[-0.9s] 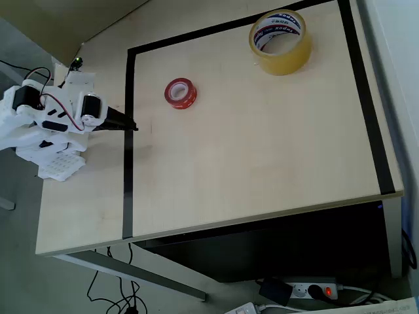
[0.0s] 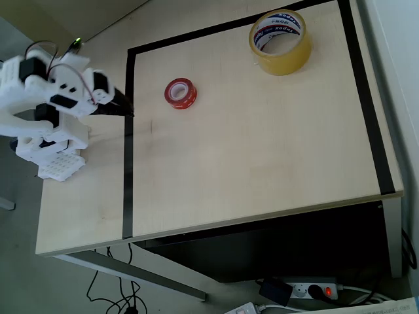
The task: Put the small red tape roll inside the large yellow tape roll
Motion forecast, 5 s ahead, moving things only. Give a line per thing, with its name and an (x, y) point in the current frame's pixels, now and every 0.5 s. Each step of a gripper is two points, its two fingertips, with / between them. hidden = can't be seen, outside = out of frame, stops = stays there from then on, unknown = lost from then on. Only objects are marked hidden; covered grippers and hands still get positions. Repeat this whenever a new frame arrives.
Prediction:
small red tape roll: (181, 94) (181, 94) (181, 94) (181, 94) (177, 98) (202, 63) (227, 28) (253, 18) (279, 43) stops
gripper: (134, 111)/(134, 111) (148, 102)/(158, 89) (157, 107)/(174, 89) (167, 108)/(180, 95) (171, 109)/(174, 106) (208, 63)/(210, 58) (242, 25)/(243, 20) (254, 37)/(256, 32) (260, 47)/(265, 32) (227, 71)/(227, 71) (151, 55)/(151, 55)

